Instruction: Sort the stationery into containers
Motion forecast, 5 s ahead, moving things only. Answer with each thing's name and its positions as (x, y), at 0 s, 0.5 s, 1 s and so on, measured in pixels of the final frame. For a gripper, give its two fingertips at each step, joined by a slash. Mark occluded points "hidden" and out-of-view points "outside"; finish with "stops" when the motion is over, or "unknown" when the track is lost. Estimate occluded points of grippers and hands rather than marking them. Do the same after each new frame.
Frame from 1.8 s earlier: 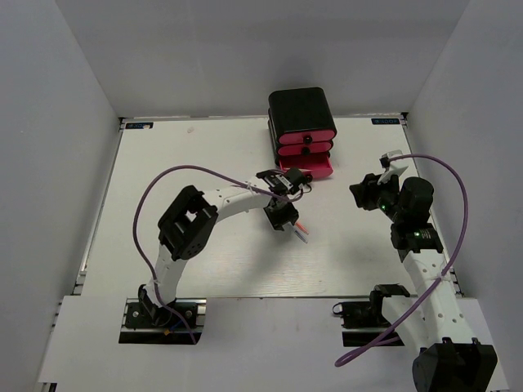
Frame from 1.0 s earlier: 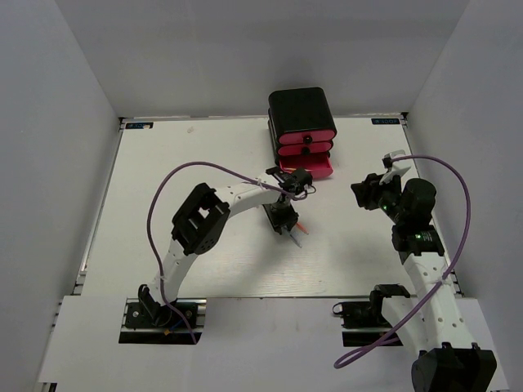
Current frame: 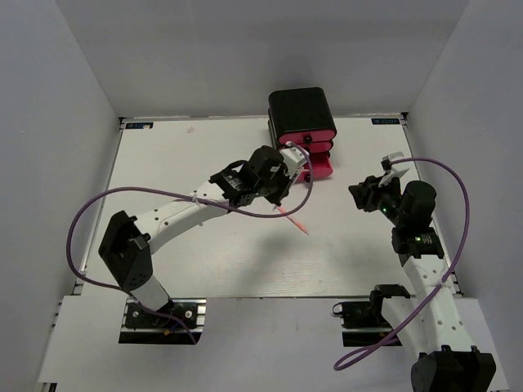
robot's left gripper: (287, 193)/(287, 193) (299, 167)/(299, 167) (303, 151)/(303, 151) (303, 157)/(303, 157) (300, 153)/(303, 159) (296, 154)/(299, 157) (277, 199)/(288, 203) (274, 220)/(290, 221) (282, 220)/(298, 214) (281, 220)/(294, 213) (279, 222)/(289, 218)

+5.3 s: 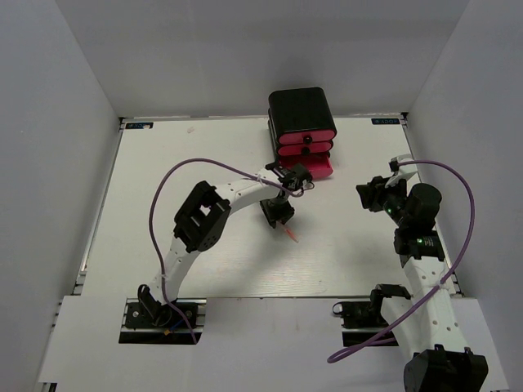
orange pen: (284, 227) (274, 229) (295, 185) hidden hidden hidden hidden (311, 166) hidden hidden hidden
robot's left gripper: (273, 227)/(281, 223) (266, 233)/(267, 233) (298, 181)/(298, 182) (315, 156)/(315, 157) (313, 153)/(313, 154) (303, 153)/(306, 159) (303, 151)/(306, 157) (246, 166)/(269, 177) (192, 218)/(216, 229) (185, 218)/(210, 228) (184, 218)/(209, 227)
robot's right gripper: (358, 185)/(367, 183) (359, 185)/(368, 183) (358, 185)/(367, 183) (357, 185)/(367, 183) (357, 185)/(367, 183) (357, 185)/(367, 182) (360, 185)/(365, 184) (340, 199)/(343, 197) (314, 188)/(320, 186) (307, 186)/(316, 187) (307, 175)/(316, 178)

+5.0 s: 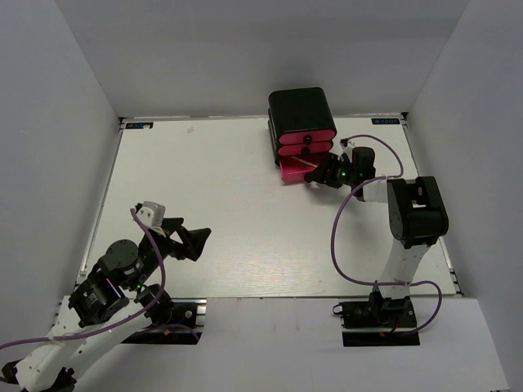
robot's right gripper: (307, 175)/(316, 178) (307, 174)/(315, 177) (305, 166)/(313, 169) (304, 159)/(311, 161) (312, 166)/(313, 167) (315, 159)/(315, 159) (316, 161)/(316, 161) (316, 160)/(316, 160) (318, 166)/(318, 166) (332, 171)/(352, 166) unknown

